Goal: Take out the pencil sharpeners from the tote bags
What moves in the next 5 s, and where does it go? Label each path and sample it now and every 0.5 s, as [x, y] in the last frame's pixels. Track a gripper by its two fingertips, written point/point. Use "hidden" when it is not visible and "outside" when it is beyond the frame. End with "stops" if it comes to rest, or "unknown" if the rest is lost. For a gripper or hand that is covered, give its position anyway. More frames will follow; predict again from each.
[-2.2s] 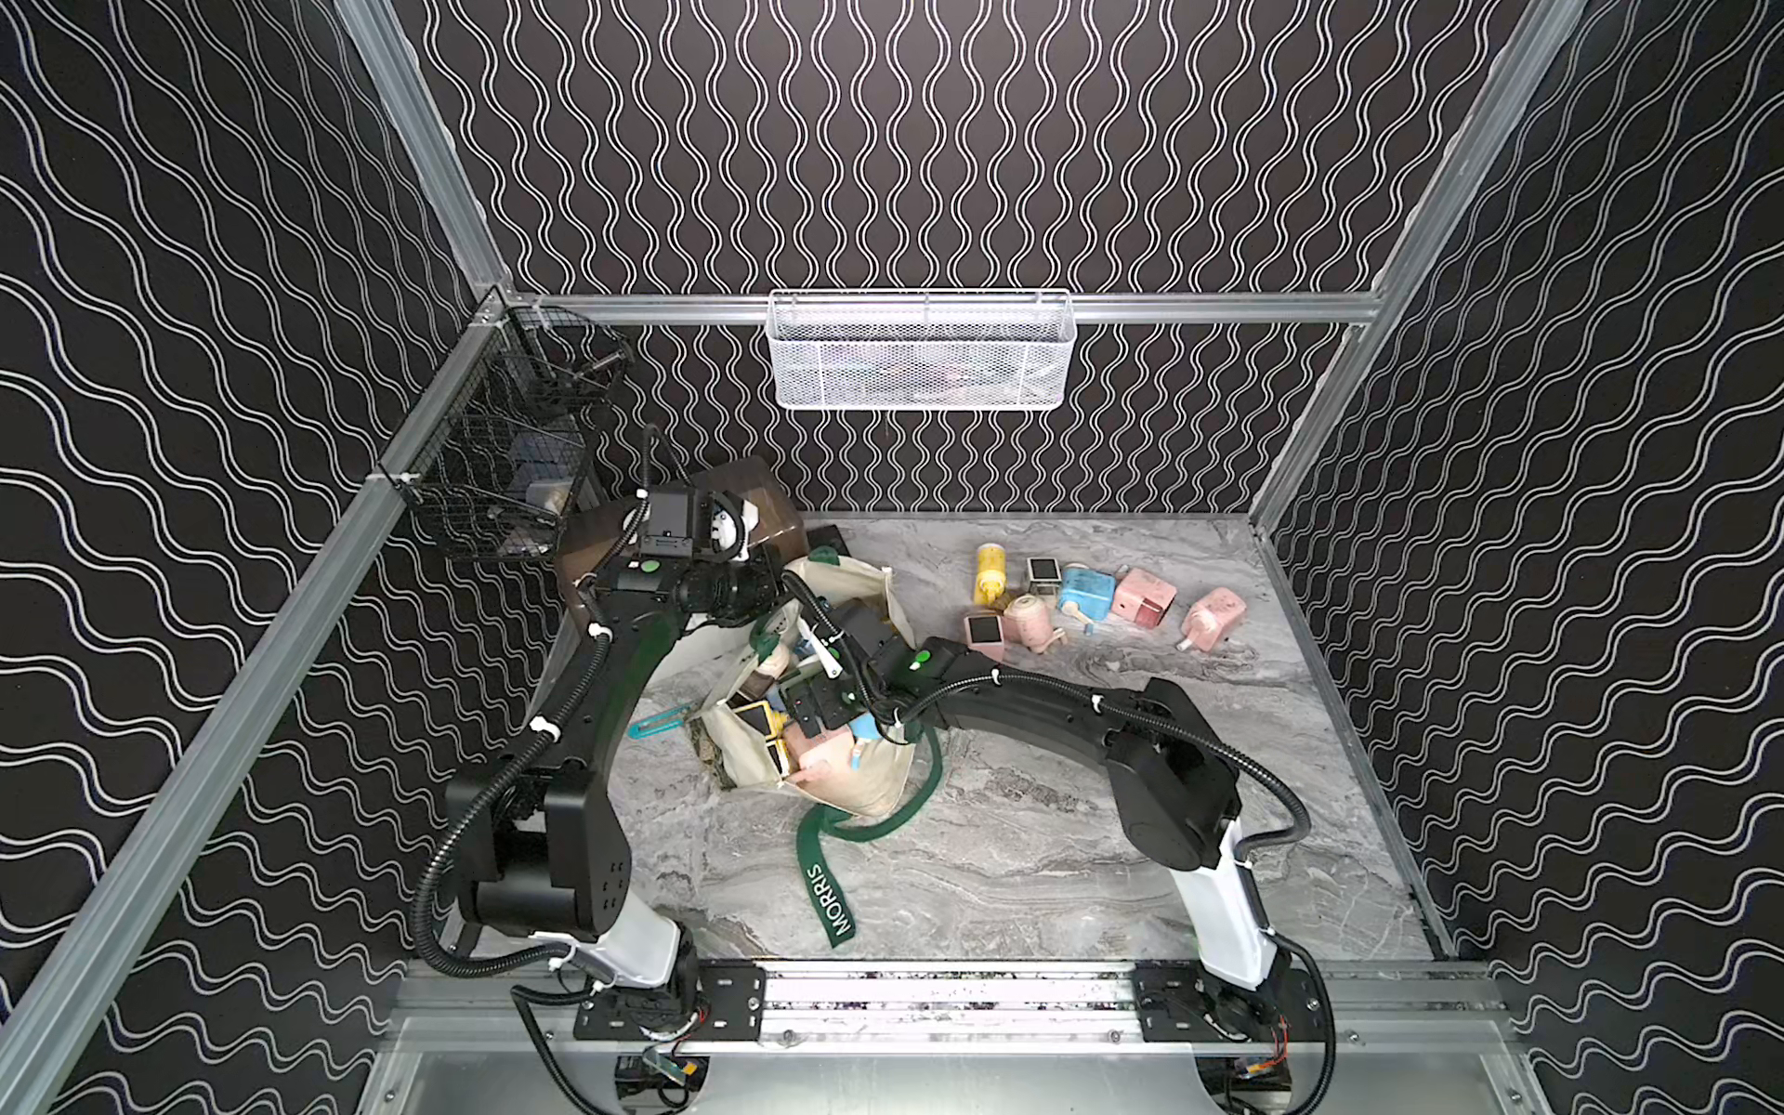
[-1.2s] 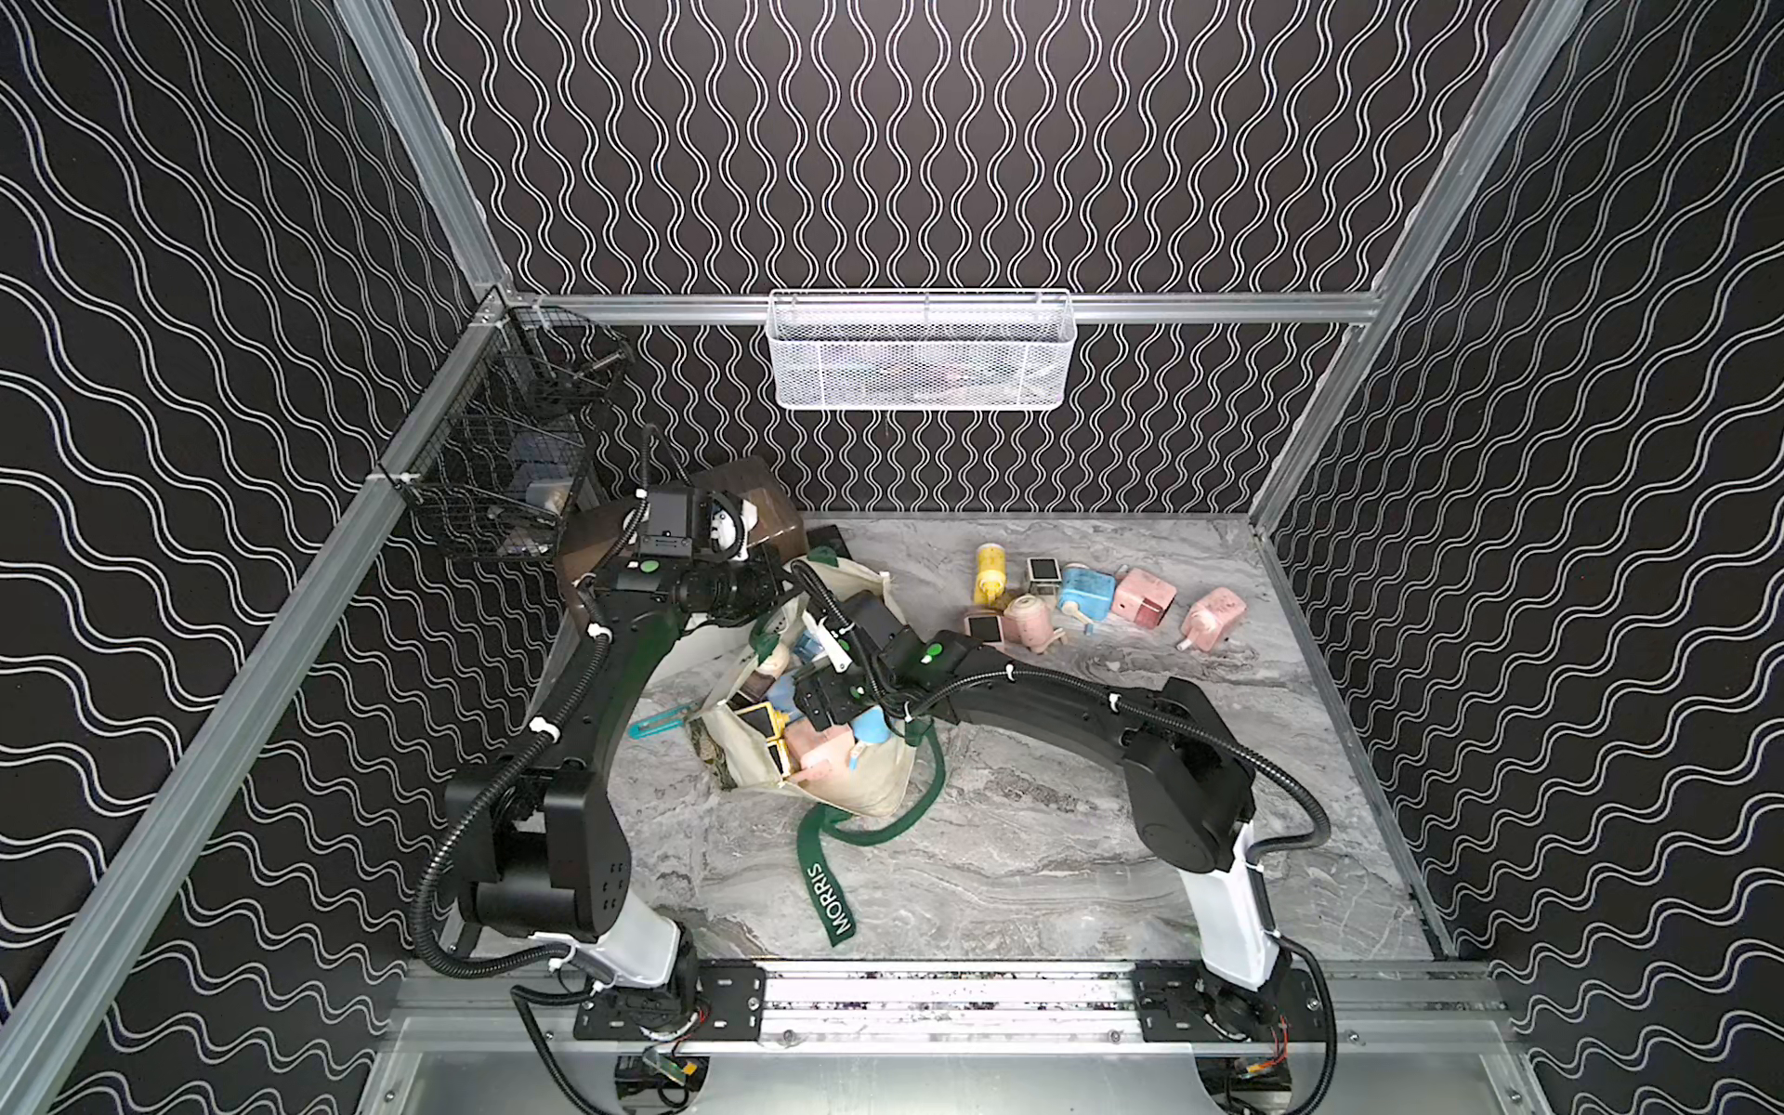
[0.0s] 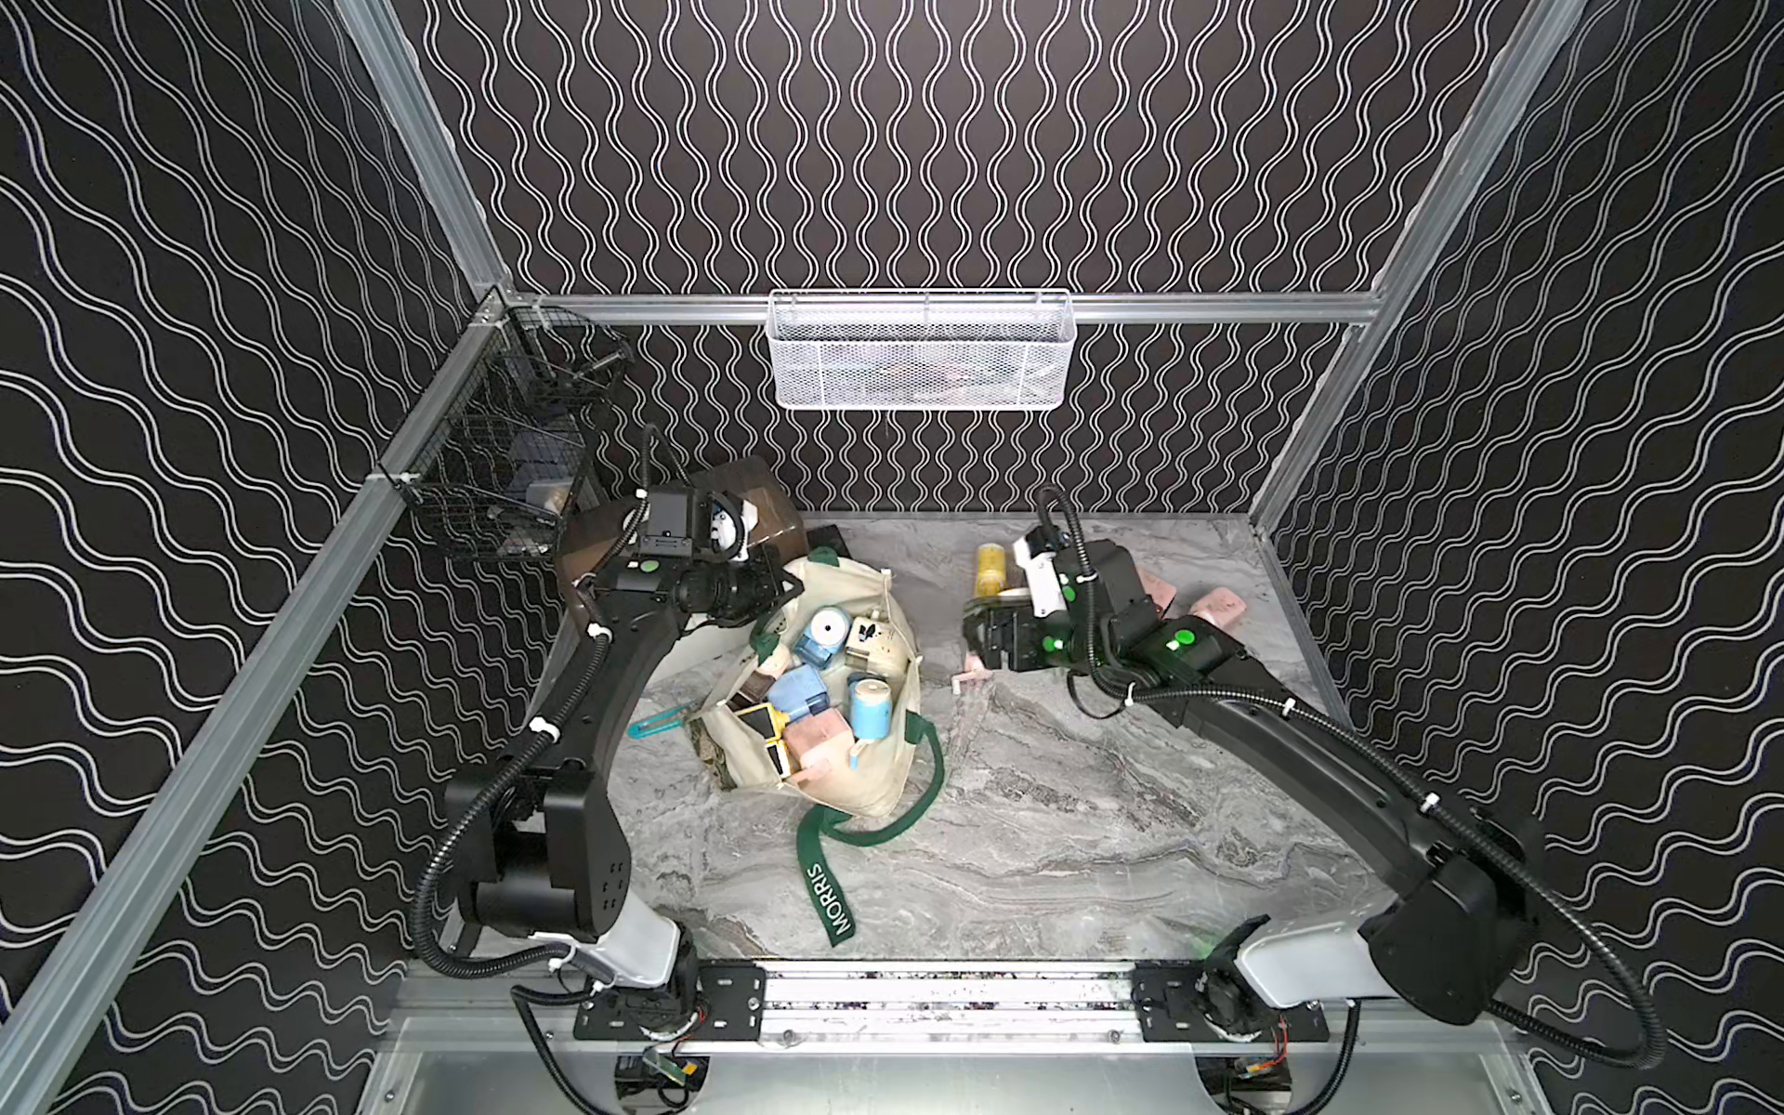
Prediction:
green boxy pencil sharpener: [995, 636] [1070, 633] [1101, 636] [1109, 636] [1094, 645] [1034, 669] [1032, 671] [1034, 675] hidden hidden [1034, 675]
robot's right gripper: [964, 631]/[1022, 624] [1060, 627]/[1116, 646] [1064, 639]/[1117, 662] [1081, 623]/[1136, 647] [1053, 639]/[1110, 656] [1006, 675]/[1063, 684] [1002, 673]/[1057, 681] [1013, 655]/[1077, 665] [1007, 646]/[1071, 650] [931, 685]/[976, 663] [821, 724]/[866, 693]

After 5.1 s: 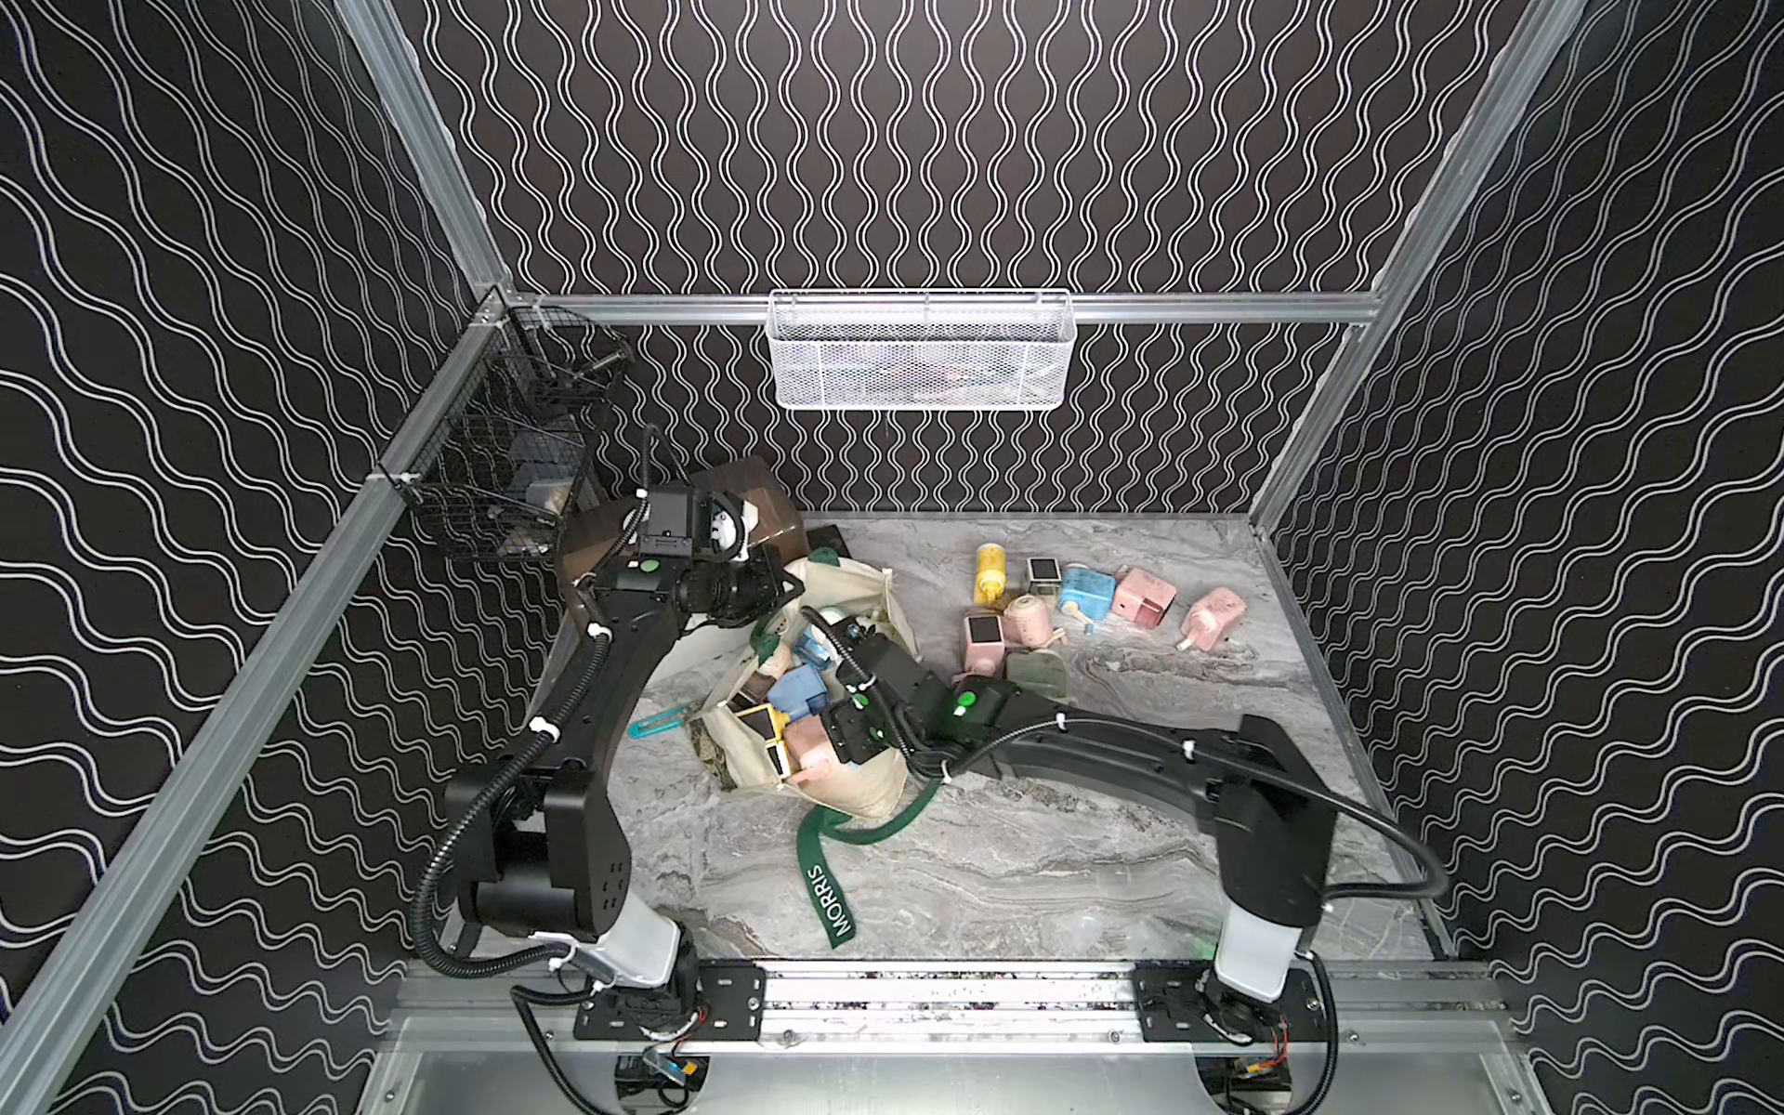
blue cylindrical pencil sharpener: hidden hidden hidden hidden hidden hidden hidden hidden [886, 686] [1019, 637] [1133, 663]
robot's right gripper: [823, 722]/[870, 695] [841, 715]/[901, 698] [846, 696]/[898, 690] [841, 693]/[887, 688] [843, 700]/[885, 692] [842, 704]/[879, 696] [844, 716]/[880, 701] [795, 708]/[828, 688] [839, 715]/[873, 687] [1033, 606]/[1075, 605] [1114, 642]/[1150, 658]

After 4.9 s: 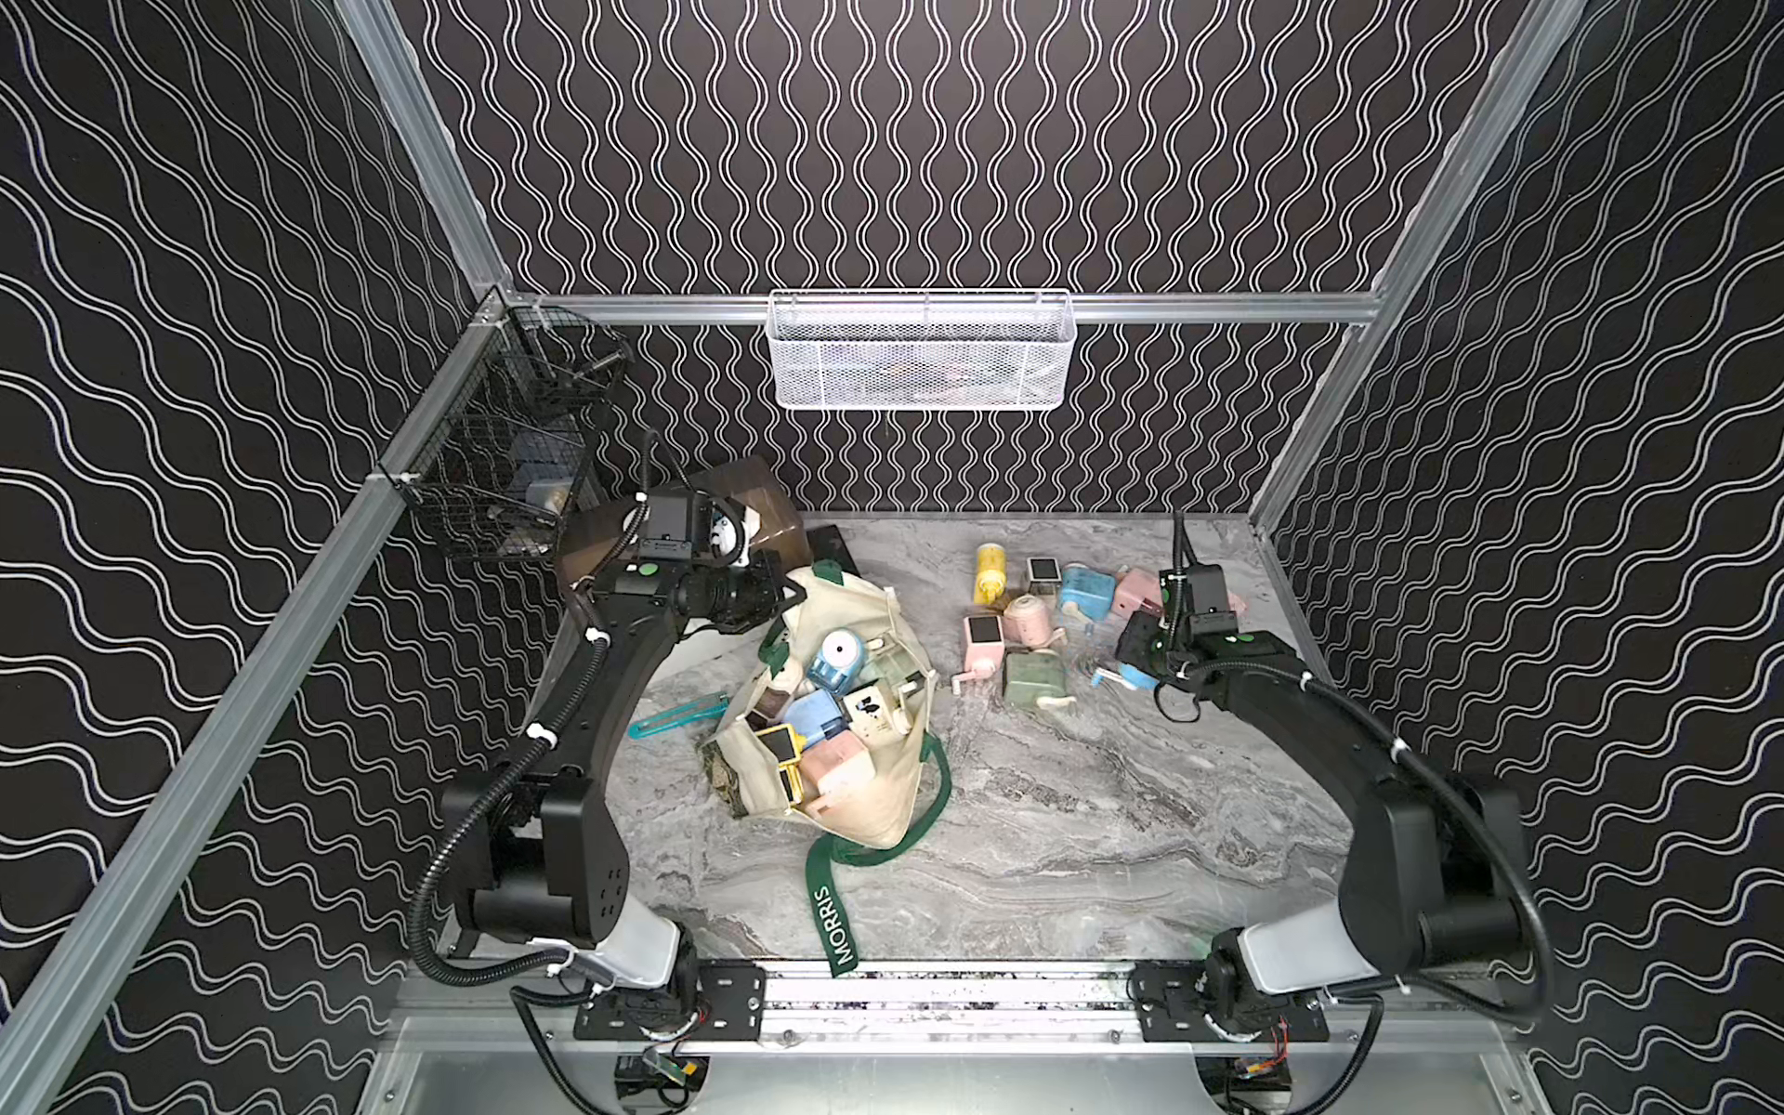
blue cylindrical pencil sharpener: [1137, 663] [1115, 661] [1093, 663] stops
robot's right gripper: [1122, 638]/[1159, 655] [1091, 648]/[1126, 662] [1070, 631]/[1124, 651] [1020, 620]/[1081, 625] [851, 723]/[886, 691] [830, 745]/[859, 714] [845, 740]/[875, 713] [849, 718]/[903, 684] [855, 713]/[909, 685] [860, 713]/[897, 692] [857, 724]/[893, 699]

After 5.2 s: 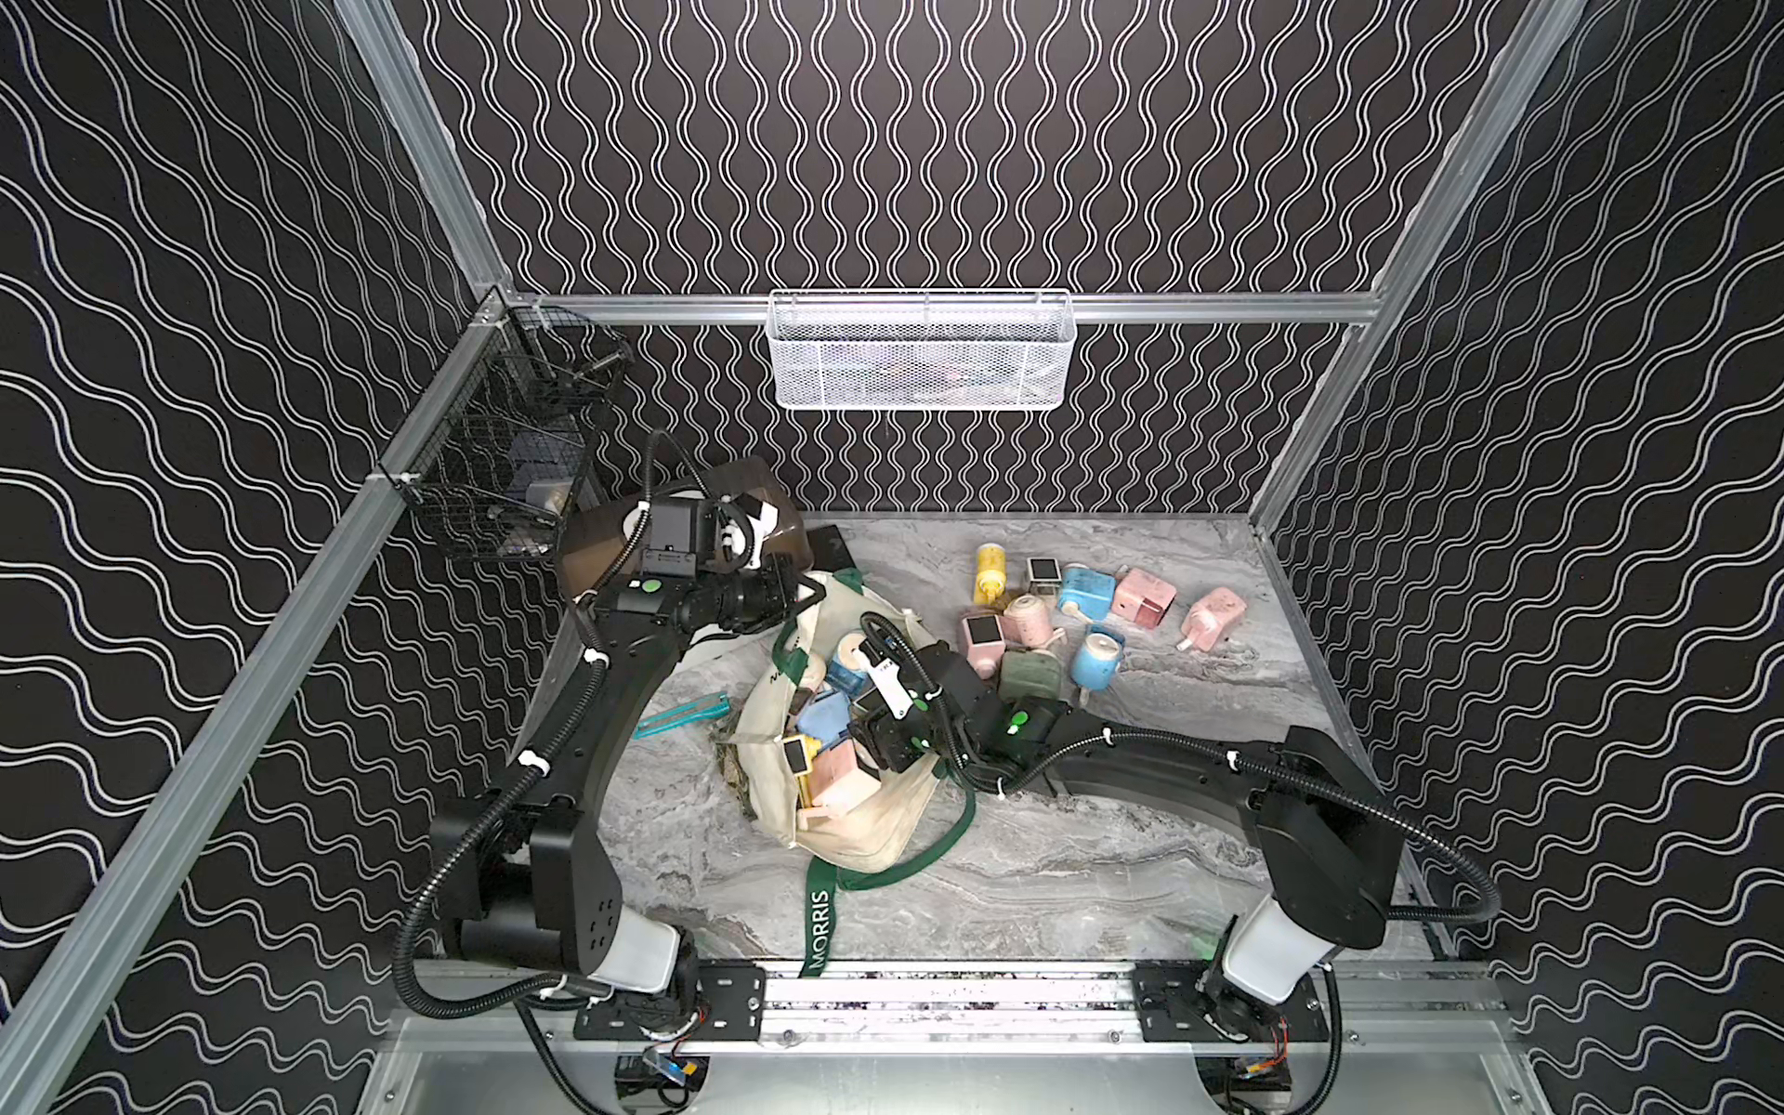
cream pencil sharpener with black markings: [878, 722] [885, 708] [953, 676] [1094, 646] [1156, 657] [1143, 666] stops
robot's right gripper: [850, 728]/[884, 701] [823, 717]/[856, 688] [900, 697]/[934, 666] [1102, 612]/[1146, 624] [1152, 633]/[1191, 655] [1135, 642]/[1172, 661] [1120, 635]/[1175, 665] [1030, 618]/[1084, 626] [877, 731]/[916, 695] [841, 766]/[883, 724] [840, 790]/[884, 746]

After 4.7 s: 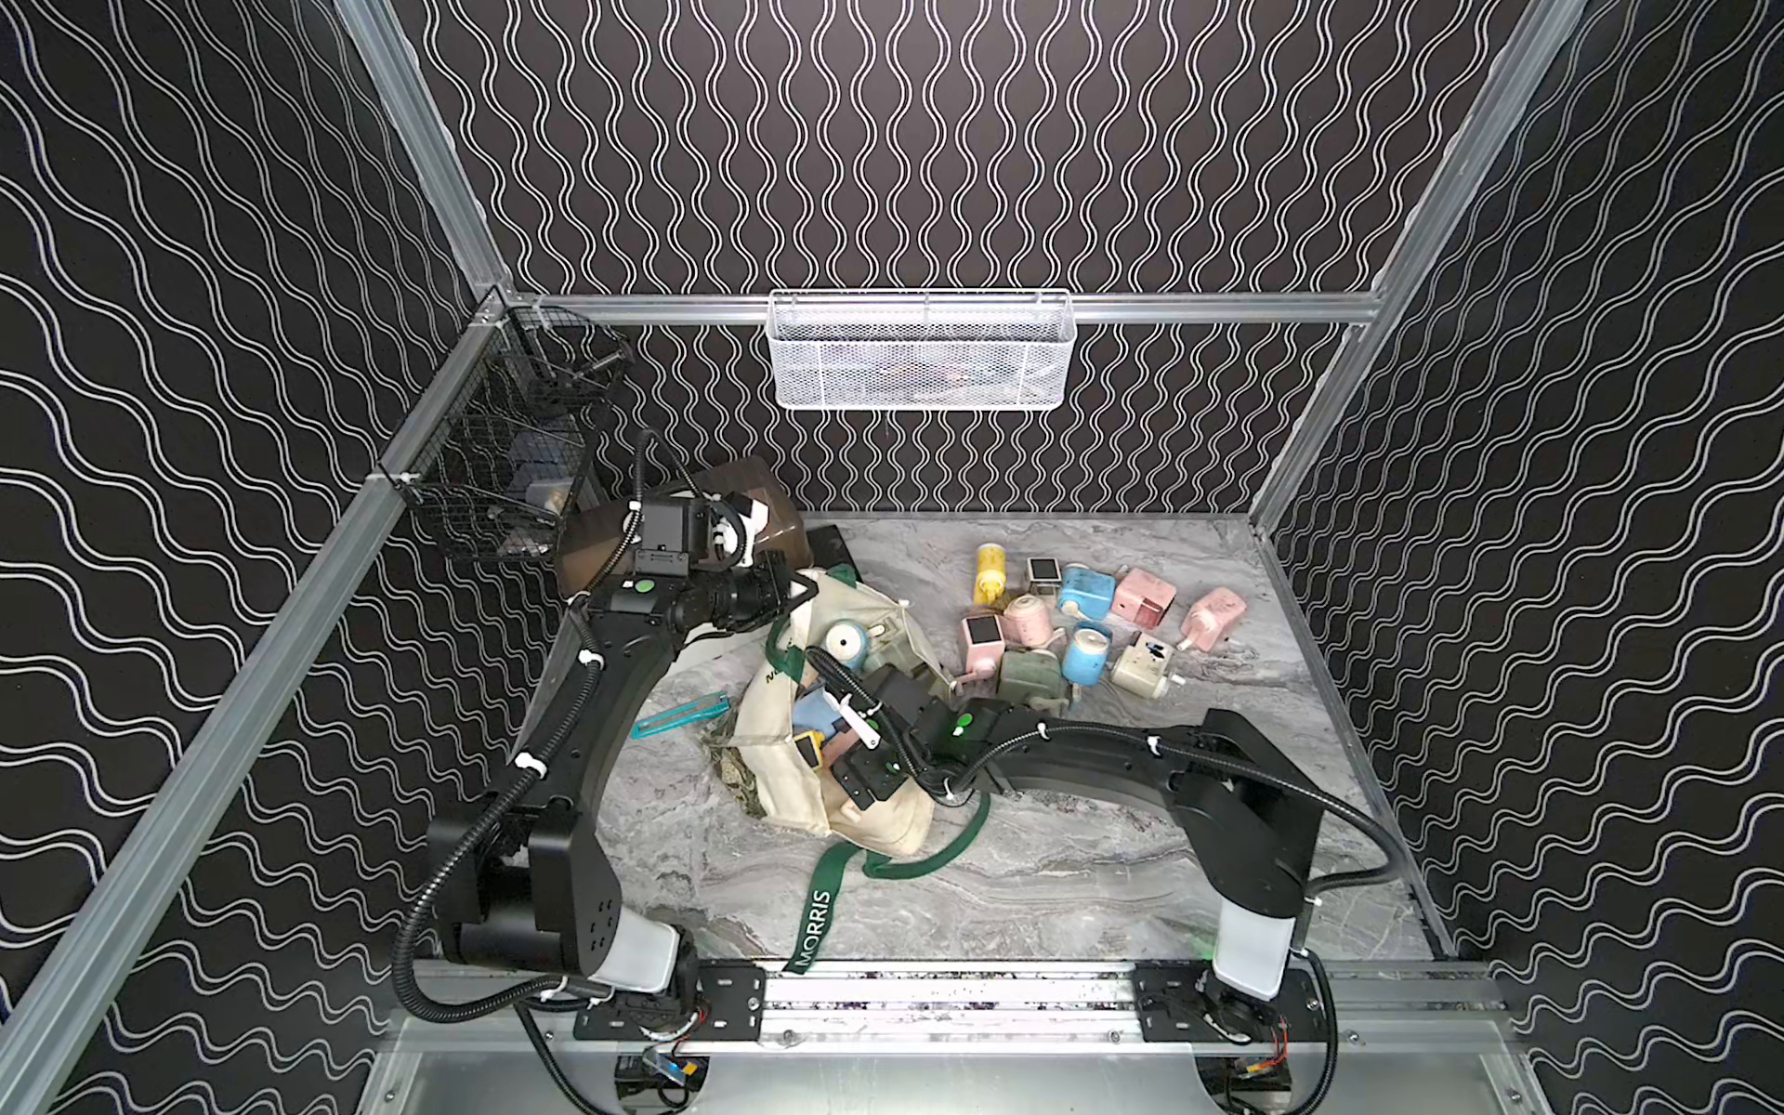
pink boxy pencil sharpener: [859, 755] [856, 761] [859, 746] [877, 727] [927, 698] [1034, 665] [1125, 667] [1210, 670] [1215, 688] stops
robot's right gripper: [836, 776]/[883, 731] [842, 790]/[880, 752] [848, 783]/[888, 743] [853, 772]/[893, 730] [892, 747]/[932, 703] [1056, 625]/[1113, 627] [1165, 648]/[1216, 679] [1209, 673]/[1251, 714] [1196, 684]/[1238, 723] [1195, 663]/[1246, 712] [1079, 622]/[1128, 636]

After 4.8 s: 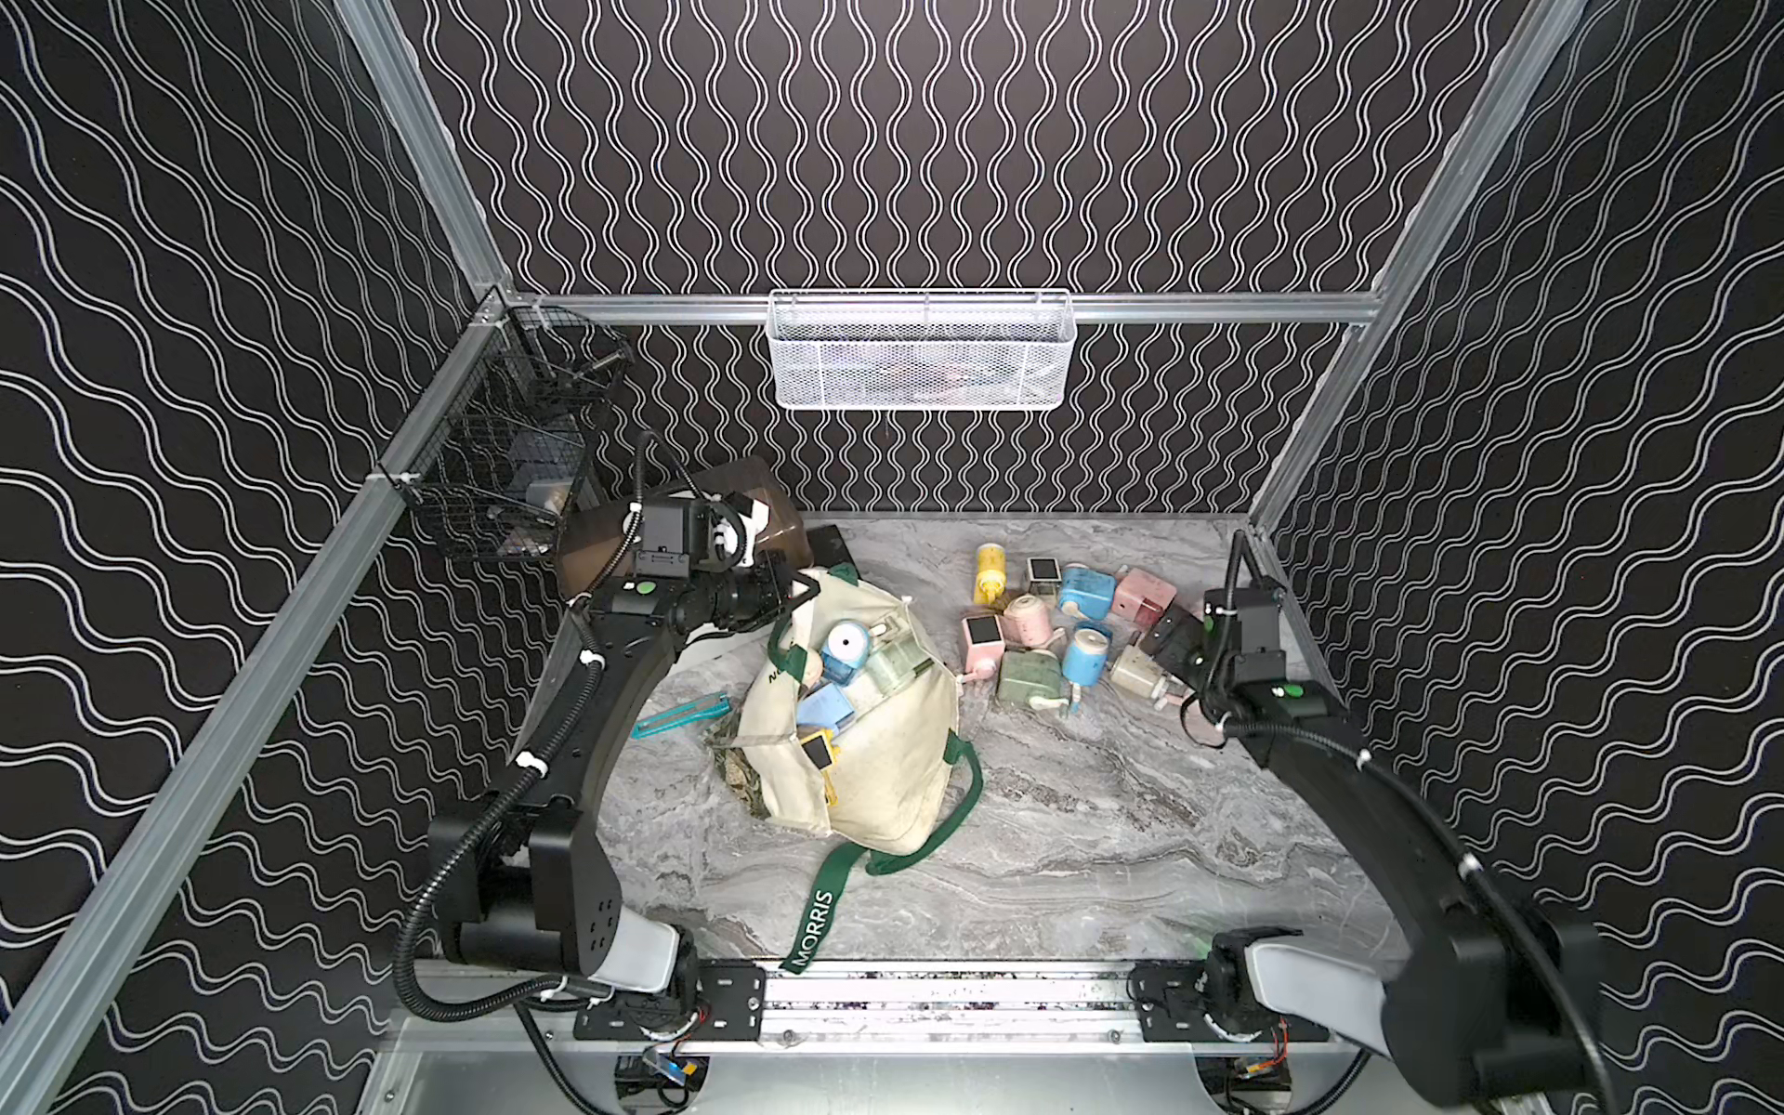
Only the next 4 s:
robot's right gripper: [1158, 624]/[1213, 663] [951, 690]/[995, 668] [836, 720]/[887, 695] [826, 683]/[886, 682] [816, 644]/[872, 655] [818, 631]/[853, 639] [839, 647]/[874, 648] [848, 663]/[883, 657] [832, 686]/[864, 670]

